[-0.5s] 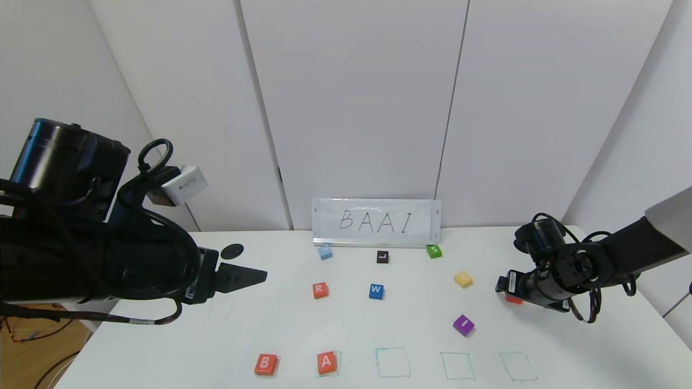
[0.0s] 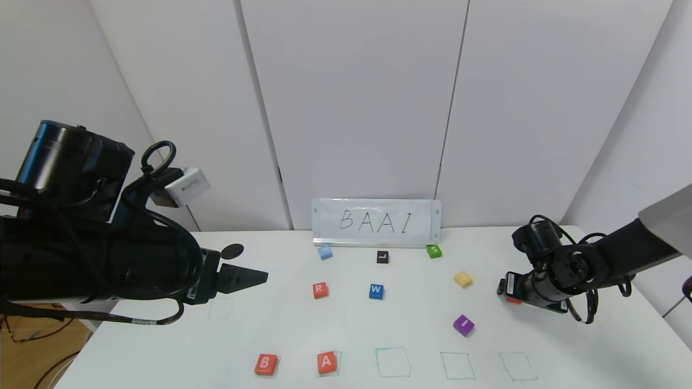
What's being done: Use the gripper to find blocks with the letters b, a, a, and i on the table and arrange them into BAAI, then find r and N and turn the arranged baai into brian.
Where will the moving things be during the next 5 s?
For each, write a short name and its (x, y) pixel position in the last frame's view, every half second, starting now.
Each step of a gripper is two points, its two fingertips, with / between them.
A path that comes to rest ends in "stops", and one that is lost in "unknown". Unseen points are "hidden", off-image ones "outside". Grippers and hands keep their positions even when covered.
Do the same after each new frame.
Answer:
right gripper: (502, 293)/(527, 299) (506, 295)/(527, 300) (510, 297)/(527, 301) (486, 302)/(503, 306) (463, 306)/(480, 310) (425, 324)/(443, 328) (396, 350)/(415, 355) (385, 362)/(405, 366) stops

